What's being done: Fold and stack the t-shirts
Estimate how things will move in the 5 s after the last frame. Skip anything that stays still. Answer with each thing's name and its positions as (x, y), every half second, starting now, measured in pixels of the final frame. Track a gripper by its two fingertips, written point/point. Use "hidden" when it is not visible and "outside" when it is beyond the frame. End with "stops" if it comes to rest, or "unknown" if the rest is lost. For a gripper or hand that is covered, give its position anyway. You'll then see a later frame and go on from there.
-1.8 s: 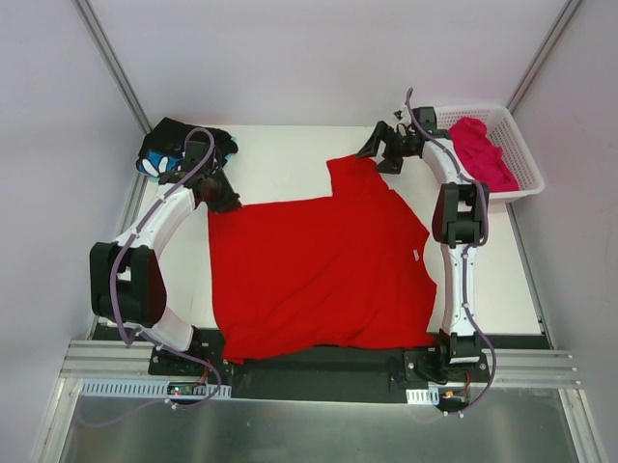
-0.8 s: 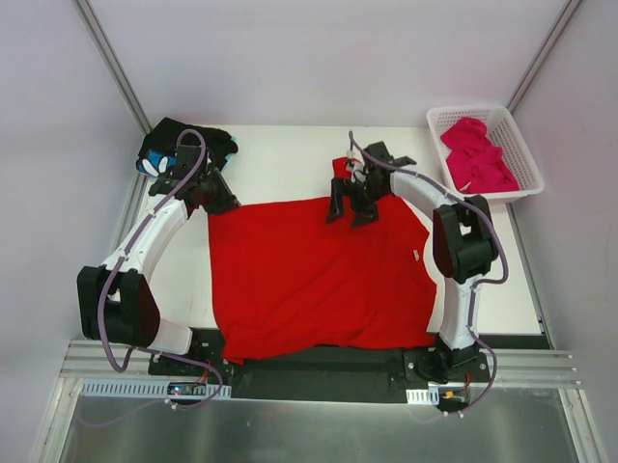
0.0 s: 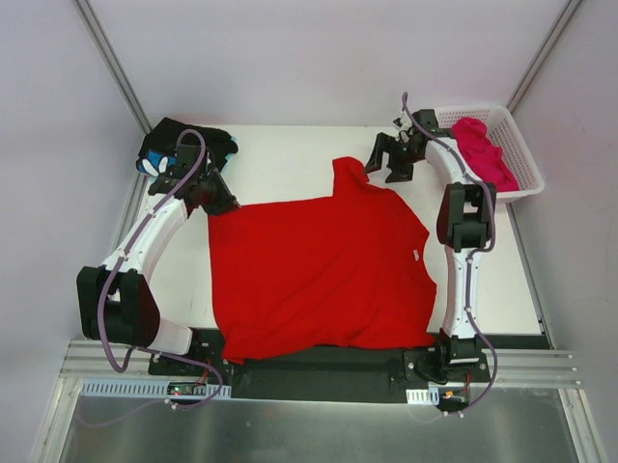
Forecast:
red t-shirt: (321, 266) (321, 266) (321, 267) (319, 271) (319, 274) (319, 275) (319, 275) (316, 279) (313, 283) (311, 287) (309, 292)
robot's left gripper: (237, 206)/(239, 205) (236, 207)/(239, 206) (236, 207)/(239, 206) (236, 207)/(238, 206) (234, 205)/(237, 204) (233, 211)/(235, 210) (233, 212)/(235, 211) (234, 213)/(236, 212) (233, 213)/(235, 212) (233, 214)/(235, 213) (237, 222)/(238, 221)
robot's right gripper: (365, 173)/(386, 181) (359, 168)/(377, 177) (354, 168)/(364, 175) (340, 192)/(351, 198) (321, 210)/(334, 213) (334, 208)/(357, 210) (347, 185)/(367, 189) (331, 211)/(332, 211) (335, 197)/(335, 197) (325, 265)/(325, 265) (329, 254)/(358, 242)

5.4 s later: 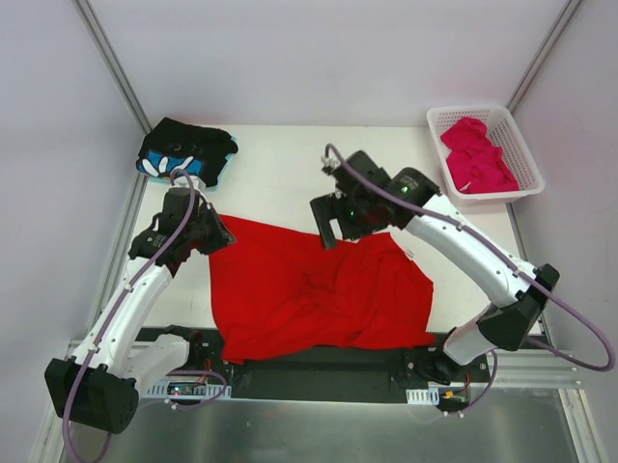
robot's left gripper: (234, 238)/(235, 238) (244, 251)/(245, 250) (255, 254)/(256, 254) (256, 250)/(257, 250) (256, 251)/(257, 251) (257, 250)/(258, 250) (255, 248)/(256, 248) stops
robot's right gripper: (326, 243)/(359, 231) (384, 287)/(402, 283) (363, 288)/(377, 284) (345, 293)/(359, 289) (338, 297)/(351, 293) (339, 302)/(340, 302) (334, 280)/(334, 280) (347, 288)/(347, 288) (338, 319)/(352, 311) (358, 320)/(373, 315) (353, 330)/(365, 326)

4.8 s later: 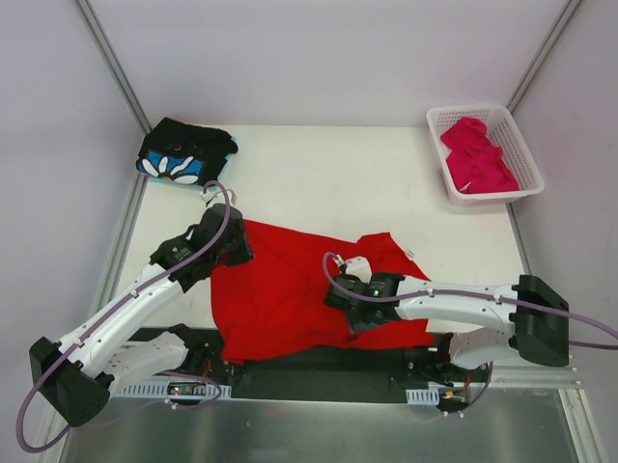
robot's left gripper: (251, 250)/(252, 250) (251, 250)/(252, 250) (251, 251)/(252, 251) (251, 251)/(252, 251) (251, 251)/(252, 251) (251, 250)/(251, 250) (248, 251)/(249, 251) (246, 252)/(247, 252) (243, 257)/(243, 257) (238, 257)/(238, 257) (237, 259)/(237, 259)
robot's right gripper: (357, 325)/(371, 320) (353, 331)/(365, 328) (356, 332)/(365, 329) (361, 331)/(361, 331) (344, 313)/(344, 313) (341, 311)/(341, 311) (318, 297)/(318, 297) (312, 290)/(331, 277) (322, 265)/(337, 243) (317, 278)/(321, 261) (315, 305)/(319, 295)

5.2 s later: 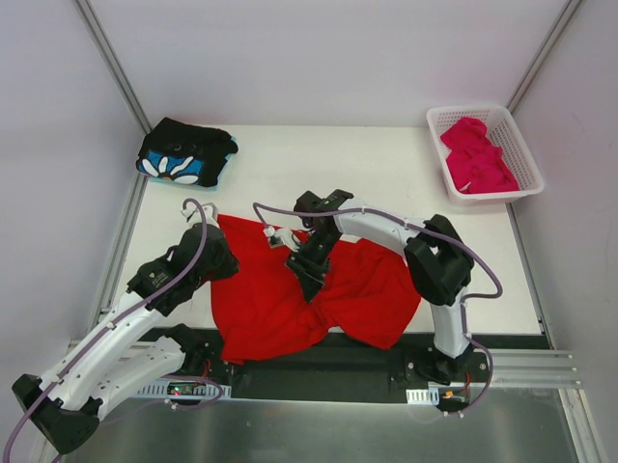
robot's left gripper: (236, 260)/(237, 260) (237, 261)/(238, 261) (237, 259)/(238, 259) (237, 259)/(237, 259) (237, 260)/(238, 260) (213, 241)/(216, 239) (216, 202)/(218, 200) (204, 196)/(211, 190) (205, 218)/(213, 211) (205, 214)/(213, 206) (207, 213)/(214, 207)
robot's right gripper: (307, 301)/(310, 291) (310, 292)/(312, 284) (315, 292)/(318, 286) (319, 305)/(321, 300) (316, 301)/(316, 301) (327, 267)/(327, 267) (339, 268)/(339, 268) (342, 272)/(342, 272) stops

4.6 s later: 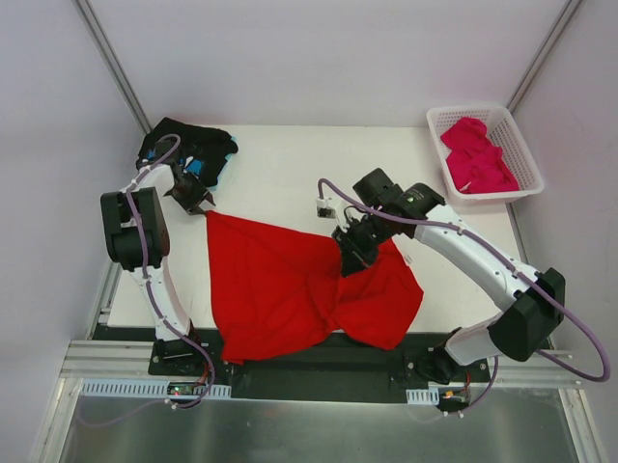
red t-shirt: (305, 288) (305, 288) (305, 288) (291, 247) (299, 211) (330, 188) (340, 203) (341, 189) (349, 157) (316, 213) (328, 359)
robot's left gripper: (206, 211)/(213, 204) (208, 217)/(215, 211) (210, 219)/(211, 219) (194, 146)/(194, 145) (189, 132)/(190, 132) (154, 156)/(154, 155) (148, 169)/(149, 168) (150, 141)/(151, 140) (157, 101)/(158, 100) (100, 166)/(100, 166) (63, 218)/(64, 218)
robot's right gripper: (343, 274)/(343, 274) (344, 273)/(344, 273) (351, 268)/(351, 268) (377, 193)/(377, 193) (404, 94)/(404, 94) (458, 19)/(458, 19) (501, 43)/(501, 43) (509, 17)/(509, 17) outside (516, 92)/(516, 92) (562, 332)/(562, 332)

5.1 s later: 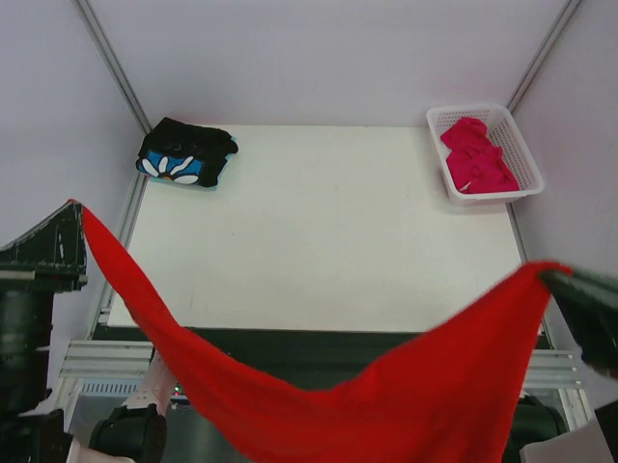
red t-shirt: (352, 400) (307, 249) (347, 108) (299, 194) (315, 270) stops
robot's left gripper: (74, 194)/(75, 194) (170, 121)/(170, 120) (175, 55)/(176, 55) (206, 233)/(206, 233) (180, 279)/(200, 264) (204, 250)/(229, 228) (204, 229)/(235, 216) (210, 211)/(240, 200) (217, 210)/(246, 197) (215, 200)/(243, 186) (210, 195)/(239, 179)
robot's right gripper: (546, 241)/(546, 241) (452, 65)/(452, 65) (491, 6)/(491, 6) (412, 228)/(412, 228) (426, 321)/(450, 314) (401, 245)/(425, 252) (380, 203)/(413, 205) (353, 197)/(382, 196) (347, 202)/(372, 205) (337, 164)/(355, 171) (335, 168)/(348, 181)

